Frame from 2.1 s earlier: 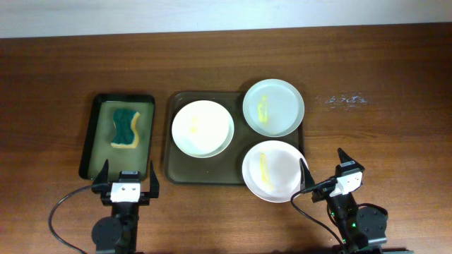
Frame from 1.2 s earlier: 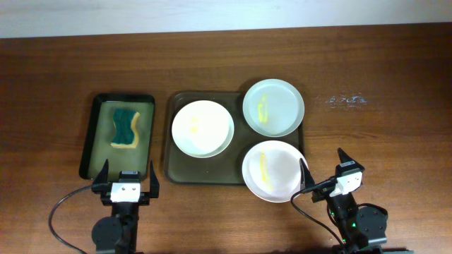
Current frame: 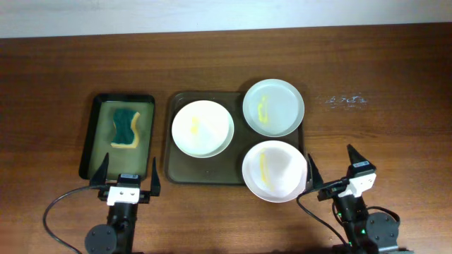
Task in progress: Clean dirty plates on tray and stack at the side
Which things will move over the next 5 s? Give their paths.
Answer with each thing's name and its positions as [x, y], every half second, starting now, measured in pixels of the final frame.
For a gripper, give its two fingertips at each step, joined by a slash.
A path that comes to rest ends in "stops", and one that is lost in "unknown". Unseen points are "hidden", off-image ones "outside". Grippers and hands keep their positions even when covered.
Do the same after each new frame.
green and yellow sponge: [125, 128] [125, 128] [125, 128] [125, 128] [125, 128] [125, 128] [128, 114] [142, 106] [187, 125] [191, 144] [192, 141]
robot's left gripper: [110, 154]/[151, 157] [114, 117]/[155, 125] [134, 104]/[166, 109] [94, 103]/[133, 98] [94, 105]/[132, 100] [107, 127]/[135, 123] [126, 131]/[129, 130] [145, 102]/[145, 102] [192, 125]/[192, 125] [198, 141]/[198, 141] [195, 142]/[195, 142]
robot's right gripper: [309, 154]/[347, 146] [311, 137]/[351, 127] [282, 122]/[313, 117] [234, 115]/[244, 115] [230, 131]/[234, 131] [231, 130]/[231, 130] [231, 130]/[231, 130] [231, 131]/[232, 131] [233, 132]/[233, 132] [233, 132]/[233, 132] [231, 137]/[231, 137]

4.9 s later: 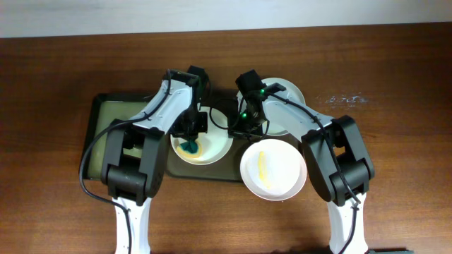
green and yellow sponge: [189, 144] [199, 132] [204, 127] [186, 134] [184, 131] [190, 134] [200, 141] [205, 137] [191, 128] [198, 129] [180, 106]
cream white plate: [202, 135] [203, 129] [203, 128] [202, 135] [202, 133] [202, 134] [202, 135] [202, 133] [204, 132] [206, 126] [210, 130]
robot's left gripper: [193, 140]/[193, 140] [196, 113]/[196, 113] [211, 142]/[211, 142] [182, 128]/[182, 128] [203, 121]/[203, 121] [215, 138]/[215, 138] [182, 121]/[182, 121] [217, 130]/[217, 130] [190, 132]/[190, 132] [202, 122]/[202, 122] [185, 85]/[185, 85]

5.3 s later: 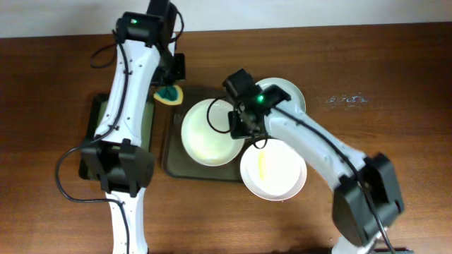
cream white plate: [213, 132] [225, 115] [229, 118] [226, 118] [240, 118] [334, 118] [355, 133] [356, 137] stops
robot's right gripper: [244, 130]/[244, 130] [250, 114]/[250, 114] [248, 116]/[249, 116] [249, 115]/[249, 115] [264, 123]/[264, 123] [381, 125]/[381, 126] [380, 150]/[385, 155] [314, 125]/[325, 126] [303, 134]/[305, 134] [301, 138]/[302, 138] [300, 127]/[315, 130]

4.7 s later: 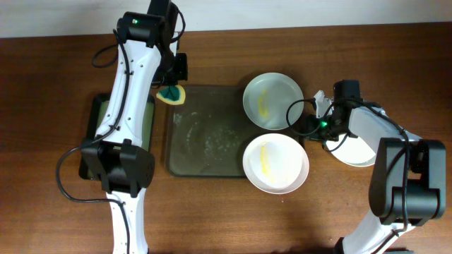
green and yellow sponge: [171, 92] [169, 95] [169, 94] [169, 93] [169, 92] [169, 92] [170, 93] [171, 97] [172, 100] [182, 119] [191, 129]
pinkish white plate: [275, 163] [275, 163] [272, 165] [269, 167] [235, 147] [209, 137] stops
robot's left gripper: [174, 83]/[174, 83] [173, 86]/[173, 86] [173, 86]/[173, 86] [173, 85]/[173, 85] [173, 83]/[173, 83] [174, 83]/[174, 83] [174, 82]/[174, 82] [176, 89]/[176, 89] [176, 93]/[176, 93] [186, 116]/[186, 116] [192, 124]/[192, 124]
robot's right gripper: [301, 134]/[302, 134] [310, 128]/[325, 131] [308, 166]/[318, 169] [306, 173]/[307, 173] [269, 152]/[269, 152] [237, 142]/[239, 143] [236, 133]/[239, 133] [237, 134]/[237, 134] stops

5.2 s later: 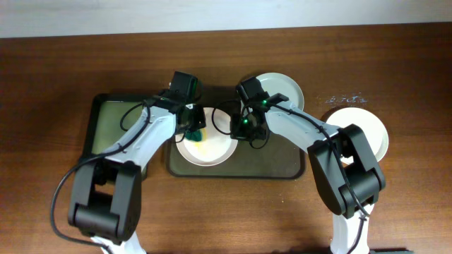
green and yellow sponge: [195, 133] [197, 134] [198, 135] [200, 142] [195, 147] [184, 147] [187, 150] [188, 150] [186, 137] [182, 126] [178, 116]
pinkish white plate: [207, 137] [206, 136] [205, 134] [204, 140] [202, 145] [198, 148] [198, 149] [198, 149] [198, 145] [201, 146] [204, 148]
robot's left gripper: [194, 123]/[194, 123] [193, 124]/[193, 124] [206, 138]/[206, 138] [190, 135]/[190, 135] [200, 119]/[200, 119] [199, 153]/[199, 153] [194, 123]/[194, 123] [207, 158]/[207, 158] [189, 121]/[189, 121] [210, 154]/[210, 154] [181, 102]/[181, 102]
robot's right gripper: [236, 136]/[236, 136] [236, 135]/[236, 135] [234, 136]/[235, 136] [232, 145]/[232, 145] stops

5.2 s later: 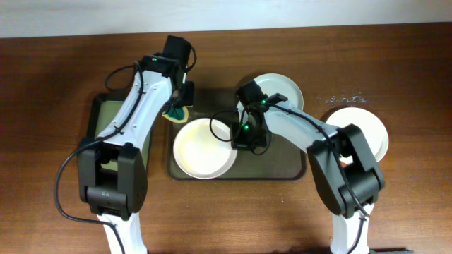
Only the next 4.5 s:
pinkish white plate: [205, 148] [230, 124] [232, 112] [233, 126] [274, 117] [325, 129] [355, 136] stops
pale blue plate: [273, 102] [273, 102] [273, 102] [273, 102] [273, 102] [273, 102] [270, 108] [265, 123] [247, 134] [244, 135]
robot's right gripper: [234, 148]/[235, 148] [260, 125]/[261, 125] [251, 115]/[252, 115] [253, 133]/[253, 133] [328, 119]/[328, 119] [381, 143]/[396, 155] [296, 113]/[312, 120] [275, 148]/[284, 151] [263, 133]/[280, 132] [270, 132]/[270, 132]

